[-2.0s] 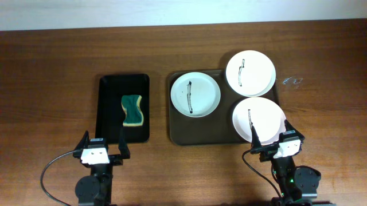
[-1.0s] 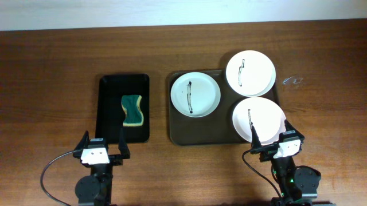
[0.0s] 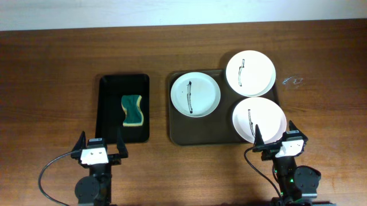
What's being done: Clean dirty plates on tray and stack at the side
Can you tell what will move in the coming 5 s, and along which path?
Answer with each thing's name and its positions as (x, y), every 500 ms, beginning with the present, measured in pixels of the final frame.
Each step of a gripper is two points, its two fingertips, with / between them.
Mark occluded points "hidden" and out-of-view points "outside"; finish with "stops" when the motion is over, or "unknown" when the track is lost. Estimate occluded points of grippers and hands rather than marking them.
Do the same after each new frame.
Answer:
green and yellow sponge: (132, 110) (132, 110) (132, 110) (132, 110) (132, 110) (132, 110) (134, 109) (166, 77) (190, 95) (196, 92) (188, 99)
robot's left gripper: (84, 133)/(117, 129) (71, 119)/(107, 116) (97, 85)/(127, 85) (94, 83)/(121, 77) (106, 94)/(125, 89) (126, 110)/(138, 108) (135, 107)/(135, 107) (168, 74)/(168, 74) (190, 92)/(190, 92) (191, 87)/(191, 87) (186, 84)/(186, 84)
robot's right gripper: (258, 125)/(288, 122) (259, 112)/(291, 104) (245, 79)/(271, 78) (210, 82)/(223, 83) (217, 93)/(217, 93) (217, 93)/(217, 93) (215, 94)/(220, 94) (215, 96)/(215, 96) (215, 96)/(215, 97) (213, 97)/(214, 97) (211, 98)/(211, 98)

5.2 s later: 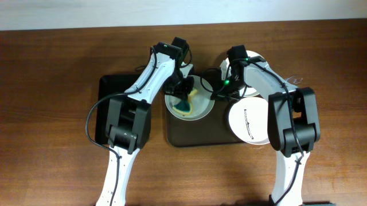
green and yellow sponge: (185, 102) (179, 96) (179, 90) (179, 91) (168, 79) (153, 65) (138, 51) (138, 51) (138, 51) (139, 51) (163, 69)
pale blue plate: (190, 98) (189, 95) (189, 95) (189, 95) (195, 95) (203, 95) (211, 94) (206, 85) (201, 101) (197, 106) (197, 98)
robot's left gripper: (186, 100)/(186, 100) (180, 86)/(180, 86) (176, 86)/(176, 86) (185, 87)/(185, 87) (193, 88)/(193, 88) (139, 49)/(139, 49) (136, 47)/(136, 47) (136, 47)/(136, 47) (136, 47)/(136, 47) (136, 47)/(136, 47) (158, 58)/(158, 58)
robot's right gripper: (211, 98)/(212, 98) (211, 98)/(211, 98) (211, 98)/(211, 98) (211, 98)/(211, 98) (211, 98)/(211, 98) (216, 101)/(216, 101) (231, 87)/(231, 87) (225, 83)/(225, 83) (213, 107)/(223, 108) (215, 96)/(221, 94) (222, 98)/(222, 98)

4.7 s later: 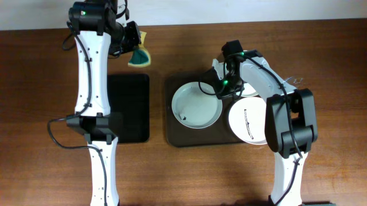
green and yellow sponge: (139, 51) (179, 81) (182, 92) (192, 100) (174, 95) (176, 95) (185, 84) (142, 48) (140, 51) (142, 52) (145, 52)
pale blue plate: (197, 105) (197, 93) (191, 93) (189, 93) (189, 95) (189, 95) (189, 94) (207, 85) (208, 73) (249, 84) (290, 94)
robot's left gripper: (137, 47)/(137, 47) (178, 74)/(178, 74) (182, 85)/(182, 85) (194, 94)/(194, 94) (173, 91)/(173, 91) (179, 79)/(179, 79) (186, 80)/(186, 80) (140, 43)/(140, 43) (138, 47)/(138, 47) (143, 47)/(143, 47) (145, 48)/(145, 48)
robot's right gripper: (218, 96)/(218, 96) (222, 98)/(222, 98) (214, 95)/(214, 95) (212, 95)/(212, 95) (212, 95)/(212, 95) (213, 95)/(213, 95) (212, 96)/(212, 96) (233, 82)/(233, 82) (224, 72)/(224, 72) (268, 80)/(268, 80) (327, 107)/(329, 109)

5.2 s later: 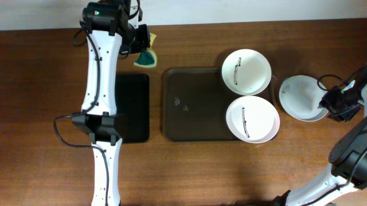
green and yellow sponge: (146, 53) (147, 53) (147, 53) (150, 54) (162, 65) (129, 83) (128, 101) (128, 100) (167, 98) (188, 102) (194, 112)
pale pink plate: (253, 119) (253, 119) (237, 121) (204, 113) (194, 108) (192, 104) (192, 104) (191, 102) (194, 102) (195, 103) (196, 106)
small black tray: (123, 109) (123, 109) (123, 109) (123, 109) (123, 109) (123, 109) (124, 103) stops
robot's left gripper: (145, 48)/(145, 48) (147, 48)/(147, 48) (146, 48)/(146, 48) (151, 49)/(151, 49) (163, 59)/(163, 59) (127, 75)/(127, 75) (128, 101)/(128, 101) (129, 97)/(129, 97) (169, 79)/(169, 79) (190, 98)/(190, 98) (198, 105)/(198, 105)
robot's right gripper: (318, 108)/(326, 115) (274, 120)/(284, 124) (267, 125)/(267, 125) (222, 112)/(222, 112) (217, 105)/(223, 106) (216, 104)/(216, 104) (216, 104)/(216, 104) (214, 103)/(214, 103) (218, 102)/(218, 102) stops

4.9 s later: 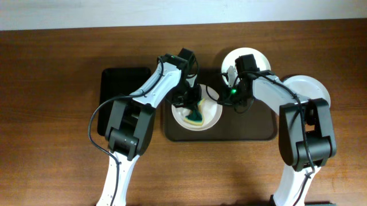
green and yellow sponge: (194, 113) (189, 105) (188, 100) (188, 99) (184, 108) (187, 115) (182, 106) (174, 96) (165, 85) (162, 76) (163, 70)
pale pink plate: (197, 108) (194, 100) (195, 98) (194, 100) (189, 107) (190, 107) (189, 106) (190, 106) (190, 106) (199, 100) (214, 89)
robot's left gripper: (198, 109)/(198, 109) (187, 99)/(187, 99) (188, 92)/(188, 92) (196, 94)/(196, 94) (176, 101)/(176, 101) (196, 111)/(196, 111) (177, 100)/(177, 100) (197, 107)/(197, 107) (177, 91)/(177, 91) (163, 62)/(163, 62) (163, 62)/(163, 62)
robot's right gripper: (218, 102)/(218, 102) (218, 101)/(218, 101) (218, 102)/(218, 102) (217, 104)/(217, 104) (212, 110)/(212, 110) (212, 110)/(212, 110) (211, 109)/(212, 109) (212, 109)/(212, 109) (212, 108)/(212, 108) (233, 107)/(233, 107) (248, 96)/(248, 96)

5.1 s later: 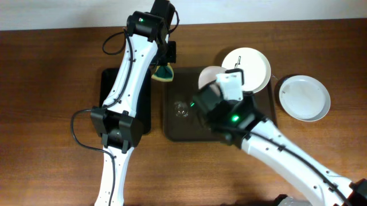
green and yellow sponge: (163, 69) (163, 69) (163, 69) (163, 68) (170, 73) (181, 81) (192, 90) (195, 85) (196, 82) (193, 90) (195, 92)
pale pink plate: (217, 87) (224, 78) (207, 104) (200, 112) (201, 108) (204, 101) (207, 94) stops
robot's left gripper: (163, 62)/(163, 62) (163, 62)/(163, 62) (164, 62)/(164, 62) (164, 61)/(164, 61) (165, 61)/(165, 61) (193, 90)/(193, 90) (194, 85)/(194, 85) (199, 90)/(199, 90) (197, 65)/(197, 65) (201, 92)/(201, 92) (195, 85)/(195, 85)
robot's right gripper: (245, 93)/(245, 93) (247, 88)/(247, 88) (230, 113)/(230, 113) (219, 97)/(230, 96) (225, 104)/(225, 104) (230, 106)/(230, 106) stops

